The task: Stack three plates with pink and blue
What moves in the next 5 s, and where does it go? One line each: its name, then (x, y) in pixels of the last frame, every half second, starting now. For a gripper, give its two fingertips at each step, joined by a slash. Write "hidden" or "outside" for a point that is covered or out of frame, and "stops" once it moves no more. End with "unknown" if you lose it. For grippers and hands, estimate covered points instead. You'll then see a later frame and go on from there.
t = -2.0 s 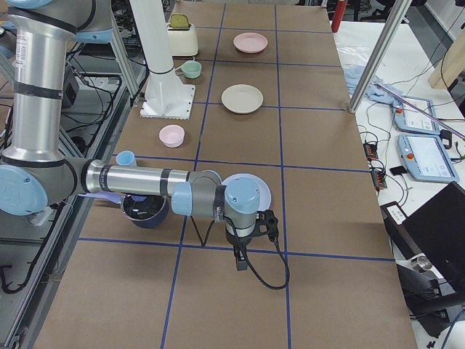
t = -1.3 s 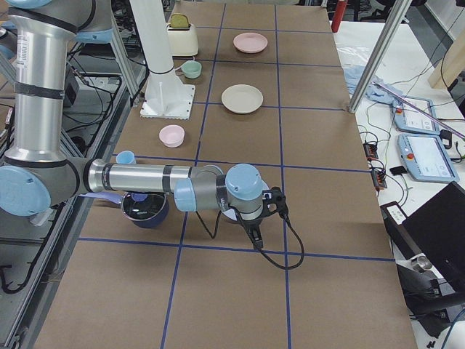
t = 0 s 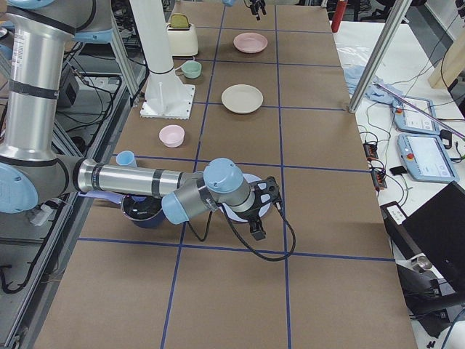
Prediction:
pink plate: (250, 42) (250, 43) (250, 43) (248, 45) (247, 47) (251, 54) (246, 74) (242, 94) stops
robot's left gripper: (265, 19)/(260, 24) (260, 33)/(256, 38) (257, 39)/(255, 41) (255, 41)/(255, 42) (257, 40)/(257, 40) (259, 53)/(258, 53) (251, 85)/(251, 85) (249, 89)/(249, 89) (252, 86)/(252, 86) (252, 86)/(251, 86) (257, 71)/(252, 74)

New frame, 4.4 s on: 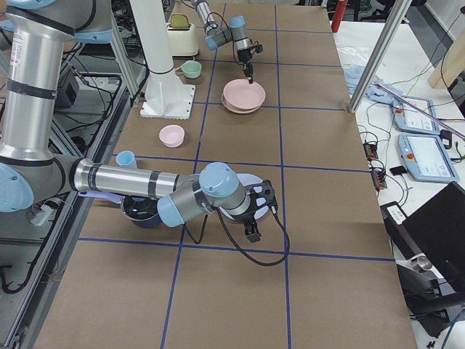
blue plate: (246, 197) (246, 197) (246, 197) (246, 197) (246, 197) (246, 197) (241, 196) (240, 190) (252, 163) (264, 135) (258, 114)
robot's left gripper: (252, 86)/(252, 86) (255, 77)/(251, 80) (266, 46)/(257, 50) (269, 29)/(259, 34) (269, 28)/(259, 33) (270, 28)/(260, 32) (270, 28)/(259, 32) (268, 28)/(258, 32) (273, 14)/(264, 19) outside/(267, 2) outside
robot's right gripper: (252, 210)/(259, 235) (252, 210)/(258, 235) (244, 213)/(247, 238) (241, 215)/(243, 238) (239, 212)/(240, 233) (238, 212)/(240, 229) (239, 218)/(240, 231) (243, 216)/(243, 218) (253, 194)/(254, 195) (266, 156)/(266, 157) (257, 131)/(257, 132)

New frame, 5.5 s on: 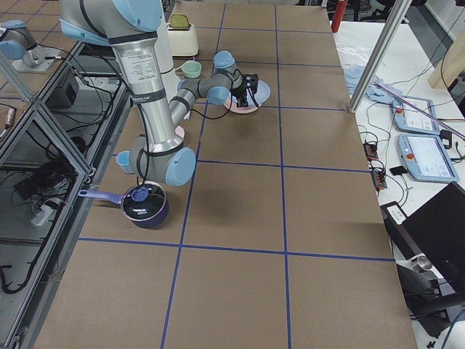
robot's left gripper: outside outside outside outside outside/(253, 4) stops
robot's right gripper: (247, 106)/(247, 107) (244, 105)/(244, 105) (245, 102)/(244, 108) (259, 103)/(257, 116) (282, 120)/(284, 135) (294, 159)/(301, 178) (266, 212)/(272, 236) (245, 229)/(247, 255) stops

